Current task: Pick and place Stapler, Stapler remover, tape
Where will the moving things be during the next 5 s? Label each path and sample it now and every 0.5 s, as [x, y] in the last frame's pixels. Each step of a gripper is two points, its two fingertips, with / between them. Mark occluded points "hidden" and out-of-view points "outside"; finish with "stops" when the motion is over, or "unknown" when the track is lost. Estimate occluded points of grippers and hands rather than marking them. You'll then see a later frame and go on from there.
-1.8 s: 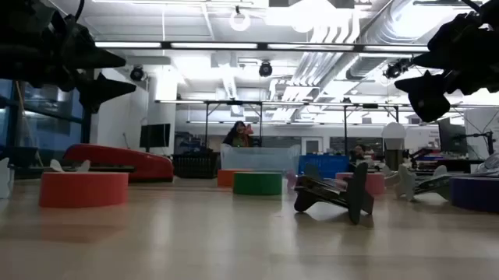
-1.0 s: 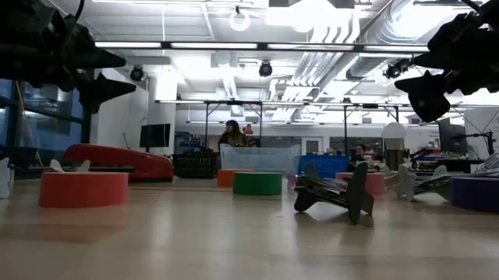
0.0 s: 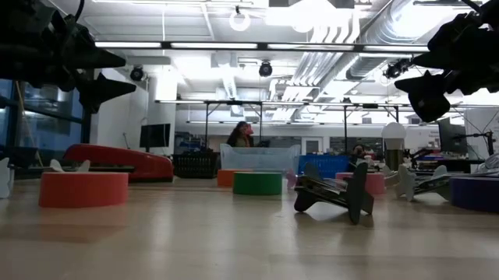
robot's right gripper: [414, 66]/[397, 87] [414, 66]/[397, 87] [414, 66]/[397, 87] [414, 66]/[397, 87] [412, 65]/[397, 87] [398, 79]/[397, 94] [399, 91]/[389, 99] [395, 127]/[377, 127] [405, 146]/[376, 144] [407, 162]/[378, 159] [408, 175]/[381, 169]

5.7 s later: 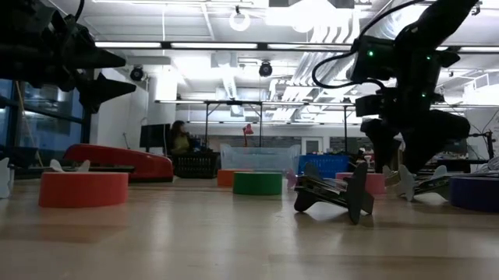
beige staple remover: [394, 176] [394, 176] [397, 175] [384, 158] [345, 139] [336, 146] [324, 152] hidden hidden hidden hidden
robot's right gripper: [405, 181]/[381, 175] [408, 184]/[388, 180] [399, 181]/[390, 179] [381, 162]/[376, 160] [348, 134]/[350, 132] [332, 144]/[338, 145] [321, 153]/[327, 154] [327, 160]/[334, 160] [327, 160]/[333, 160] [321, 160]/[335, 161] [318, 146]/[331, 147]

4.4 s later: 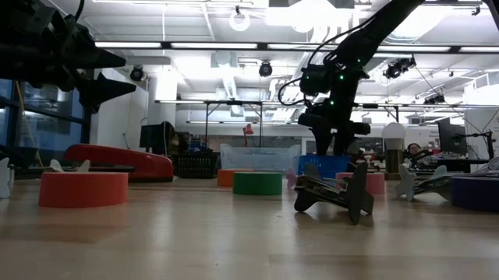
pink staple remover: [299, 180] [299, 180] [299, 180] [299, 180] [299, 180] [299, 180] [299, 180] [299, 180] [299, 180] [302, 180] [308, 165]
robot's right gripper: [321, 160]/[335, 161] [318, 151]/[332, 152] [317, 127]/[330, 131] [318, 125]/[333, 130] [309, 129]/[334, 135] [297, 151]/[326, 157] [288, 165]/[319, 172] [287, 181]/[318, 185] [290, 182]/[314, 186] [297, 183]/[308, 185] [299, 169]/[307, 171]

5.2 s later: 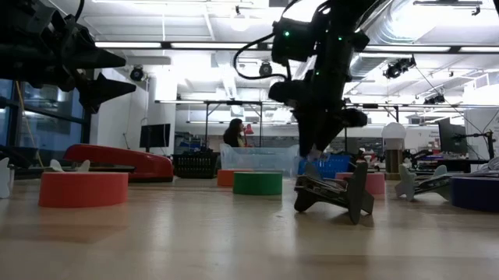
pink staple remover: [311, 155] [327, 142] [327, 147] [323, 152] [327, 152] hidden hidden hidden hidden hidden hidden
robot's right gripper: [307, 155]/[314, 156] [324, 141]/[330, 141] [322, 146]/[326, 145] [318, 152]/[324, 153] [320, 154]/[328, 154] [316, 150]/[330, 151] [323, 135]/[336, 137] [327, 123]/[338, 126] [336, 118]/[349, 123] [350, 115]/[358, 121] [367, 120]/[366, 126]

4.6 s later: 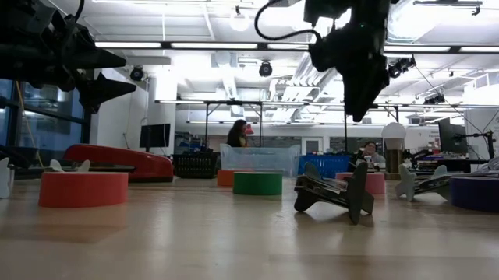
pink tape roll: [360, 184] [360, 184] [360, 184] [360, 184] [360, 184] [360, 184] [360, 184] [360, 184] [360, 184] [361, 185] [333, 140]
robot's right gripper: [354, 114]/[359, 120] [364, 124]/[363, 130] [354, 138]/[346, 137] [360, 163]/[351, 162] [367, 167]/[356, 166] [359, 175]/[351, 171] [355, 184]/[352, 180] [366, 173]/[361, 172] [364, 175]/[358, 171] [370, 198]/[365, 192] [366, 195]/[366, 195]

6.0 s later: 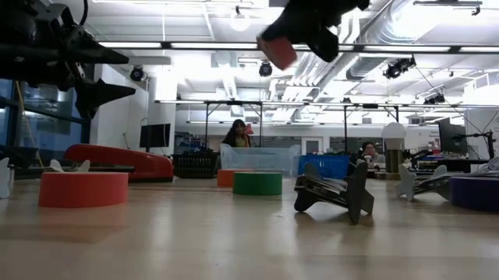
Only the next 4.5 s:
pink tape roll: [277, 50] [252, 2] hidden hidden hidden hidden hidden hidden hidden hidden
robot's left gripper: [134, 92]/[128, 64] [138, 60]/[127, 26] [162, 11]/outside [214, 14]/outside outside outside outside outside outside outside
robot's right gripper: [263, 39]/[264, 42] outside outside outside outside outside outside outside outside outside

